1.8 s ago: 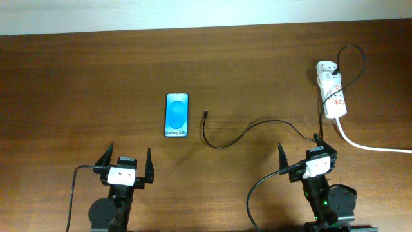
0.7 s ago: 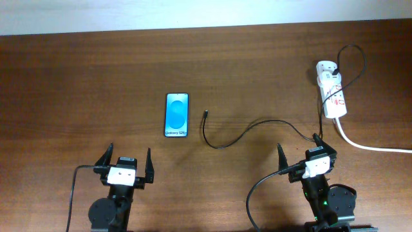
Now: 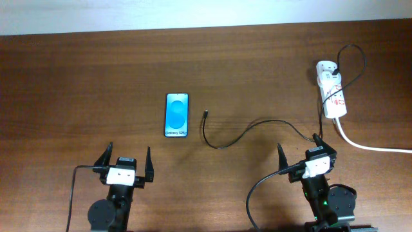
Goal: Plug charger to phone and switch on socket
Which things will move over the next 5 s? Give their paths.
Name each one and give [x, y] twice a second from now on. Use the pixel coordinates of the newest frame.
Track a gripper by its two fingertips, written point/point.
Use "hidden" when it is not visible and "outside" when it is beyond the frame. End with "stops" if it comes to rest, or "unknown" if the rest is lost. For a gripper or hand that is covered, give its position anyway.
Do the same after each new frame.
blue-screen Galaxy phone: [176, 115] [176, 115] [176, 115] [176, 115] [176, 115] [176, 115] [177, 115] [179, 114] [180, 106] [180, 88] [176, 87]
robot's left gripper: [112, 144]/[147, 148] [117, 111]/[152, 119] [130, 82]/[161, 88] [152, 82]/[182, 85] [165, 112]/[192, 112] [164, 117]/[191, 117] [166, 118]/[193, 115] [170, 117]/[190, 115] [171, 109]/[191, 108] [167, 83]/[189, 80] [168, 93]/[183, 76]

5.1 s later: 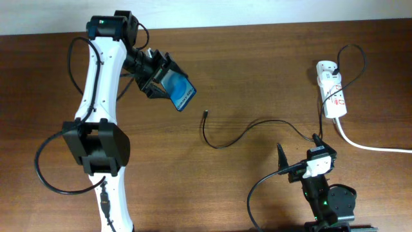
blue-screen Galaxy phone: [175, 88] [188, 80] [191, 79] [176, 85] [187, 90] [208, 95] [226, 103] [229, 108] [273, 79] [260, 52] [254, 49]
robot's left gripper: [172, 95]/[185, 76] [187, 86]/[196, 63] [188, 86]/[196, 62] [175, 94]/[188, 73] [167, 96]/[180, 77] [192, 101]/[206, 82] [218, 109]/[231, 90] [231, 103]/[231, 102] [230, 74]/[245, 64] [249, 45]/[258, 35] [247, 40]/[250, 36]
robot's right gripper: [279, 144]/[312, 134] [279, 144]/[312, 135] [279, 144]/[312, 135] [273, 147]/[300, 137] [244, 123]/[257, 116] [232, 105]/[242, 109] [228, 106]/[233, 109] [229, 108]/[230, 108] [277, 86]/[278, 86] [255, 54]/[254, 54] [248, 52]/[248, 53]

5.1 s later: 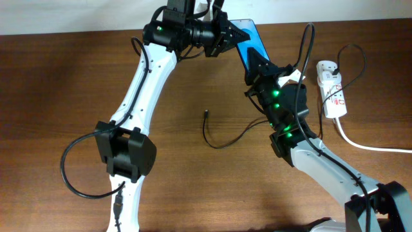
blue-screen Galaxy phone: [252, 48] [237, 43] [165, 27] [145, 26] [136, 26] [153, 29] [182, 34] [204, 43] [214, 49] [217, 52] [221, 54]
black charger cable plug: [206, 114] [206, 114] [206, 114] hidden hidden hidden [203, 104] [216, 100] [220, 91] stops
robot's left gripper: [248, 38]/[248, 38] [235, 33]/[235, 33] [163, 19]/[163, 19] [131, 16]/[131, 16] [132, 17]/[132, 17] [132, 17]/[132, 17] [186, 24]/[186, 24] [208, 32]/[208, 32] [214, 38]/[214, 38] [216, 40]/[216, 39] [221, 41]/[221, 41]
robot's right gripper: [248, 52]/[248, 52] [236, 50]/[231, 72] [223, 124]/[238, 129] [201, 117]/[209, 118] [201, 114]/[206, 115] [199, 106]/[200, 106] [204, 109]/[204, 109] [220, 107]/[220, 107] [220, 98]/[220, 98] stops

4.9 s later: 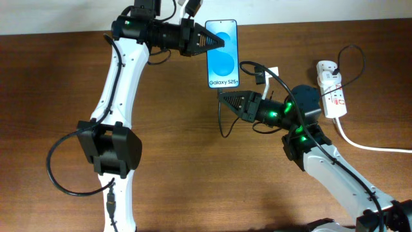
blue-screen Galaxy phone: [222, 54] [217, 54] [215, 53] [218, 52] [217, 51] [215, 50] [217, 51] [217, 55] [207, 63] [196, 93] [193, 100]
black charger cable plug: [220, 90] [220, 91] [220, 92] [220, 91] [220, 90] [220, 89] [220, 89] [220, 92] [209, 98] [197, 122] [195, 126]
robot's left gripper: [222, 42]/[222, 42] [214, 39]/[214, 39] [216, 43]/[216, 43] [216, 39]/[216, 39] [215, 39]/[215, 39] [215, 39]/[215, 39] [217, 40]/[217, 40] [218, 44]/[218, 44] [212, 43]/[213, 43] [197, 83]/[197, 83] [194, 95]/[195, 94]
robot's right gripper: [221, 97]/[221, 97] [220, 99]/[220, 99] [220, 98]/[220, 98] [220, 98]/[220, 98] [221, 98]/[221, 98] [220, 97]/[221, 97] [220, 97]/[220, 97] [221, 99]/[221, 99] [220, 97]/[223, 97] [222, 115]/[232, 118] [223, 116]/[234, 118]

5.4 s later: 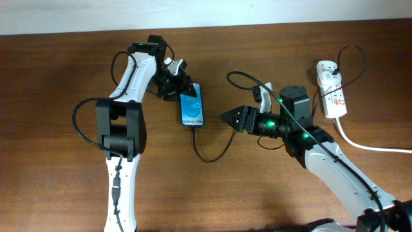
robot's left gripper: [185, 100]/[196, 96] [165, 86]/[182, 84] [130, 50]/[166, 48] [129, 51]/[165, 49] stops
robot's right gripper: [223, 116]/[234, 118] [223, 119]/[236, 122] [247, 120]/[271, 121] [383, 82]/outside [357, 82]/[380, 97] [347, 83]/[369, 97] [342, 83]/[363, 97] [341, 84]/[362, 99] [392, 72]/outside [291, 98]/[327, 92] [290, 118]/[327, 108]

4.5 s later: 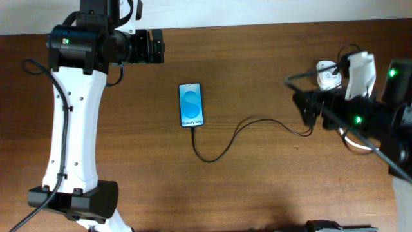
robot's left gripper: [127, 51]/[163, 48] [127, 51]/[163, 48] [126, 50]/[162, 48] [126, 50]/[162, 48] [126, 51]/[162, 48] [123, 53]/[160, 50] [92, 128]/[130, 123] [105, 143]/[139, 141] [107, 149]/[141, 146] stops
robot's right gripper: [291, 98]/[327, 92] [290, 118]/[327, 108] [284, 139]/[321, 125] [276, 146]/[308, 134] stops

